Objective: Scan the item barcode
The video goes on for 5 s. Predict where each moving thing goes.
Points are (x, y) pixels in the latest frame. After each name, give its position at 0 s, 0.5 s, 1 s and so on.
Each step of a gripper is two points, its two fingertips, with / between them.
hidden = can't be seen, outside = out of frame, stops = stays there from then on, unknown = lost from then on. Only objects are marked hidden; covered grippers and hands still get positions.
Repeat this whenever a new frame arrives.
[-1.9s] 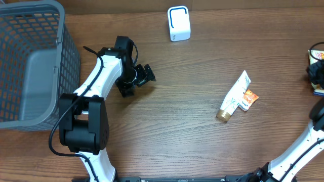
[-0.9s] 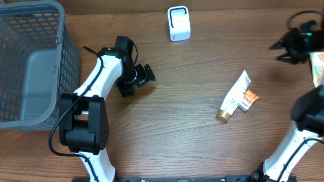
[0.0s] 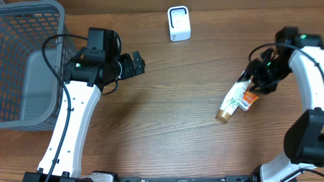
white tube with gold cap: (234, 96) (234, 96) (232, 95) (223, 92) (227, 93) (226, 60) (211, 23) (185, 20) (178, 21) (197, 20) (263, 26)
robot's right gripper: (237, 83)/(247, 91) (228, 97)/(240, 106) (225, 93)/(233, 99) (216, 92)/(227, 98) (224, 96)/(228, 98) (223, 67)/(225, 69) (206, 18)/(208, 19) (178, 25)/(179, 25) (179, 24)/(181, 24) (184, 29)/(186, 29) (292, 16)/(293, 17)

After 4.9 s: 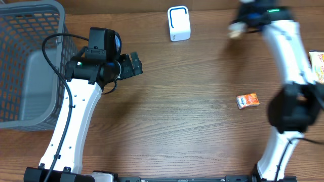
white tube with gold cap: (242, 15) (322, 56) (322, 59) (322, 61) (321, 64) hidden hidden (321, 64) stops
small orange tissue pack: (248, 101) (248, 101) (248, 101) (248, 101) (248, 101) (248, 101) (248, 101) (248, 101) (248, 101) (246, 100) (242, 97)
robot's right gripper: (247, 14)/(249, 15) outside outside outside outside (289, 57)/(296, 71) (277, 81)/(286, 96) (246, 104)/(252, 117) (249, 102)/(253, 111) (245, 101)/(249, 109) (244, 101)/(245, 102)

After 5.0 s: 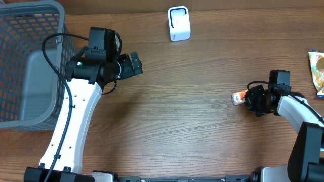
small orange tissue pack: (242, 97) (227, 87) (219, 77) (209, 79) (202, 78) (202, 66) (212, 72) (218, 22) hidden hidden hidden
robot's right gripper: (244, 101)/(245, 102) (229, 88)/(229, 88) (221, 78)/(221, 78) (213, 80)/(213, 80) (205, 79)/(205, 79) (205, 66)/(205, 66) (221, 76)/(221, 76) (215, 21)/(215, 21) (191, 9)/(191, 9) (180, 17)/(180, 17) (195, 9)/(195, 9)

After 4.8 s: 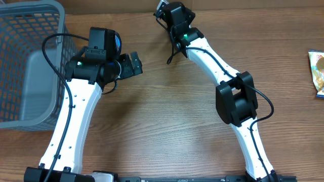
robot's right gripper: (184, 12)/(184, 12) (269, 7)/(269, 7) outside outside outside outside (277, 67)/(301, 86) (239, 137)/(265, 152) (241, 140)/(268, 156) (241, 121)/(265, 135) (243, 105)/(269, 111)

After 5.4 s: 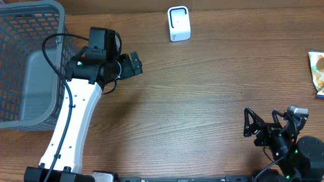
robot's left gripper: (113, 74)/(138, 65) (113, 74)/(138, 65) (114, 73)/(138, 65) (114, 73)/(138, 65) (114, 73)/(138, 65) (114, 73)/(138, 65) (114, 73)/(138, 65) (114, 73)/(138, 65) (113, 74)/(138, 65) (111, 81)/(137, 75) (107, 101)/(133, 100)
robot's right gripper: (245, 109)/(271, 111) (237, 106)/(262, 103) (236, 104)/(261, 99) (238, 102)/(263, 99) (239, 103)/(264, 101) stops

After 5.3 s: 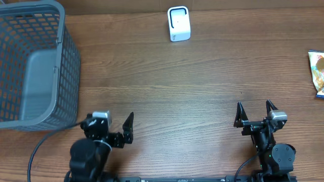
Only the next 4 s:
robot's left gripper: (102, 111)/(129, 114) (96, 112)/(123, 112) (94, 104)/(121, 103) (96, 107)/(122, 106) stops

